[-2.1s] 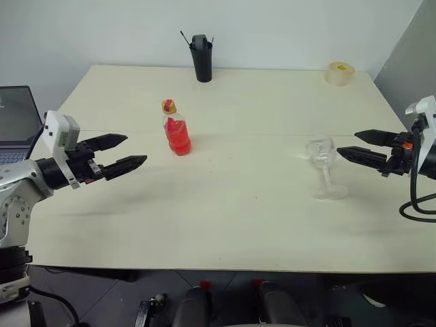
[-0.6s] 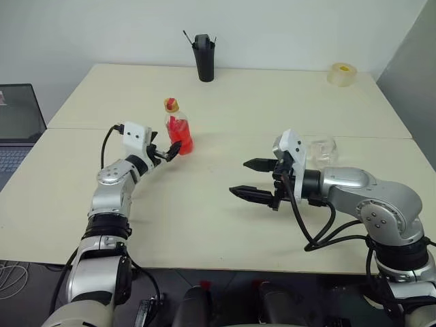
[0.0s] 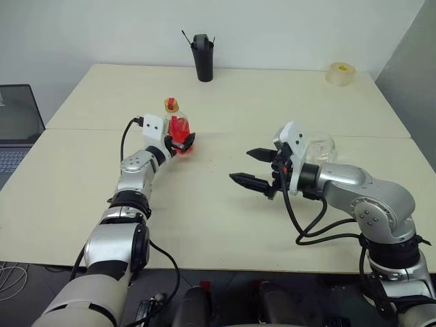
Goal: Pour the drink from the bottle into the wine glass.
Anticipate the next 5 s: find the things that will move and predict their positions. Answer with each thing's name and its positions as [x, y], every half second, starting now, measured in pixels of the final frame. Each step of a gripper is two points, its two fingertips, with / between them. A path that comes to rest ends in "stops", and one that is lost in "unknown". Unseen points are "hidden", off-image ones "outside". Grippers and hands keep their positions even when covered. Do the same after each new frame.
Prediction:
plastic bottle of red drink: [176, 131] [178, 129] [192, 140] [210, 153] [231, 177] [232, 181] [232, 181] [232, 179] stops
yellow and red bottle cap: [169, 106] [171, 104] [187, 116] [206, 130] [232, 153] [234, 158] [234, 160] [234, 158] [234, 156] [234, 155] [237, 156]
left gripper: [170, 125]/[195, 133] [172, 122]/[197, 129] [190, 130]/[211, 138] [211, 143]/[227, 153] [243, 168]/[249, 185] [245, 171]/[251, 188] [244, 172]/[250, 188] [244, 170]/[250, 186] stops
right gripper: [246, 153]/[229, 175] [250, 146]/[231, 167] [254, 138]/[234, 159] [258, 127]/[237, 150] [245, 143]/[225, 167] [242, 145]/[228, 158] [238, 149]/[233, 153] [241, 146]/[229, 156] [244, 144]/[225, 160] [243, 144]/[223, 161] [239, 149]/[229, 162]

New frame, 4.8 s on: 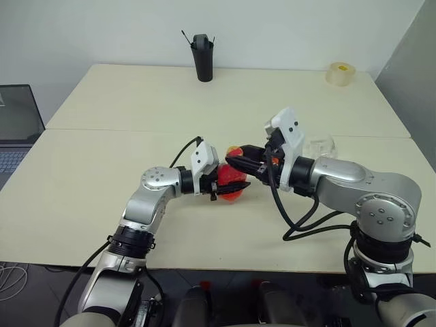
plastic bottle of red drink: [232, 176] [238, 181] [238, 178] [243, 184] [244, 180] [244, 176] [246, 177] [250, 179] [253, 181] [255, 178] [255, 178]
yellow and red bottle cap: [234, 154] [242, 159] [239, 155] [246, 163] [249, 159] [249, 154] [251, 154] [255, 157] [259, 159] stops
left gripper: [244, 168]/[251, 183] [251, 172]/[257, 188] [251, 169]/[257, 185] [256, 175]/[261, 191] [257, 171]/[263, 187] [257, 166]/[263, 182] [259, 167]/[265, 183] [263, 170]/[269, 186] [266, 173]/[272, 189] stops
right gripper: [238, 148]/[225, 158] [241, 150]/[236, 167] [224, 142]/[227, 159] [248, 135]/[235, 157] [261, 140]/[238, 157] [259, 146]/[240, 155] [253, 148]/[243, 158] [248, 151]/[247, 168] [243, 154]/[250, 177] [252, 143]/[257, 172] [258, 129]/[248, 159]

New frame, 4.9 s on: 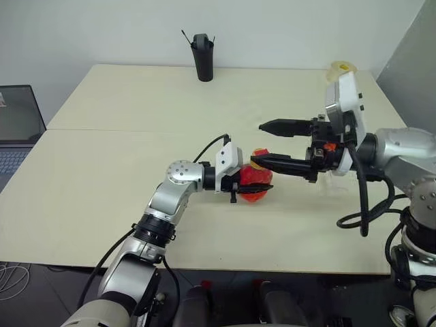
plastic bottle of red drink: [255, 178] [255, 178] [254, 176] [253, 178] [253, 177] [253, 177] [252, 177] [252, 176] [229, 164] [175, 144] [142, 143]
yellow and red bottle cap: [260, 157] [261, 156] [260, 155] [258, 155] [258, 155] [258, 154] [258, 153] [265, 226] [250, 288] [210, 293] [190, 287]
left gripper: [268, 170]/[274, 186] [268, 170]/[274, 186] [266, 169]/[272, 185] [266, 170]/[271, 185] [266, 169]/[271, 185] [265, 168]/[271, 184] [264, 168]/[269, 183] [264, 168]/[270, 183] [234, 154]/[245, 167] [169, 132]/[188, 139] [131, 131]/[151, 135]
right gripper: [258, 127]/[250, 158] [255, 138]/[241, 163] [257, 135]/[242, 157] [267, 143]/[258, 167] [261, 137]/[249, 160] [256, 134]/[242, 160] [253, 129]/[239, 156] [268, 134]/[254, 161] [273, 146]/[259, 173] [246, 159]/[231, 186] [215, 162]/[198, 189]

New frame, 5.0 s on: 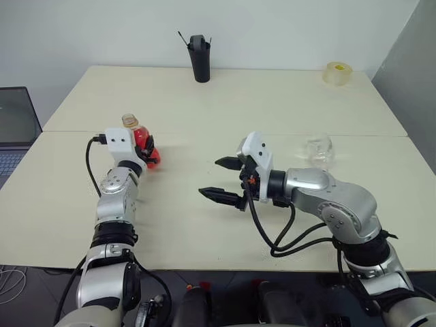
plastic bottle of red drink: [142, 143] [138, 144] [134, 146] stops
clear wine glass: [325, 166] [325, 166] [325, 166] [325, 166] [325, 166] [325, 166] [325, 166] [325, 166] [329, 165] [317, 124] [270, 90]
left gripper: [131, 131]/[151, 135] [127, 142]/[157, 147] [121, 154]/[151, 159] [119, 176]/[148, 180] [174, 178]/[196, 194] [234, 172]/[249, 200] [253, 176]/[266, 206] [253, 174]/[270, 206] [251, 177]/[269, 208] [238, 175]/[258, 203] [214, 165]/[236, 187]
right gripper: [215, 162]/[198, 189] [213, 163]/[198, 191] [216, 162]/[201, 190] [223, 160]/[209, 187] [264, 149]/[246, 166] [320, 153]/[296, 155] [345, 167]/[317, 165] [345, 177]/[317, 175] [342, 179]/[322, 178] [322, 145]/[310, 146] [271, 114]/[260, 117]

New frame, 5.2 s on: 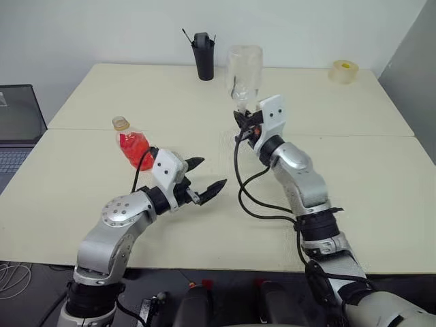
plastic bottle of red drink: [134, 146] [134, 146] [134, 146] [134, 146] [134, 146] [134, 146] [134, 146] [134, 146] [134, 146] [140, 141] [151, 137]
clear wine glass: [244, 85] [222, 126] [217, 139] [219, 143] stops
left gripper: [204, 159]/[227, 179] [187, 154]/[212, 172] [183, 154]/[208, 171] [183, 152]/[207, 169] [182, 152]/[207, 170] [162, 164]/[188, 176] [127, 167]/[157, 173] [114, 159]/[146, 162] [122, 147]/[153, 151] [132, 136]/[161, 140] [143, 131]/[163, 134]
right gripper: [245, 110]/[234, 112] [227, 141]/[217, 143] [223, 150]/[212, 152] [223, 157]/[208, 163] [223, 158]/[202, 174] [242, 162]/[223, 179] [272, 123]/[253, 146] [262, 99]/[244, 127] [254, 105]/[236, 135] [262, 110]/[242, 138] [265, 117]/[247, 146]

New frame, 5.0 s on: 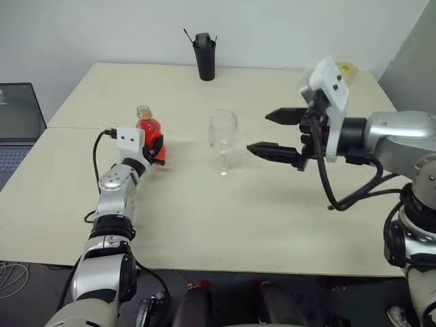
plastic bottle of red drink: [151, 137] [179, 89] [185, 101] [183, 106] [184, 103] [185, 100] [184, 98] [183, 97] [181, 97] [180, 97] [181, 93]
left gripper: [143, 131]/[163, 134] [174, 85]/[192, 95] [178, 96]/[193, 111] [185, 94]/[190, 113] [191, 89]/[191, 109] [193, 86]/[190, 107] [192, 84]/[189, 105] [190, 82]/[187, 104] [188, 83]/[185, 105] [187, 82]/[184, 104] [187, 78]/[184, 100]
right gripper: [265, 117]/[247, 146] [286, 131]/[266, 164] [289, 132]/[266, 163] [285, 132]/[264, 164] [284, 130]/[262, 163] [284, 130]/[262, 163] [285, 127]/[263, 160] [285, 125]/[264, 159] [284, 126]/[263, 160] [281, 128]/[260, 161] [281, 128]/[260, 161]

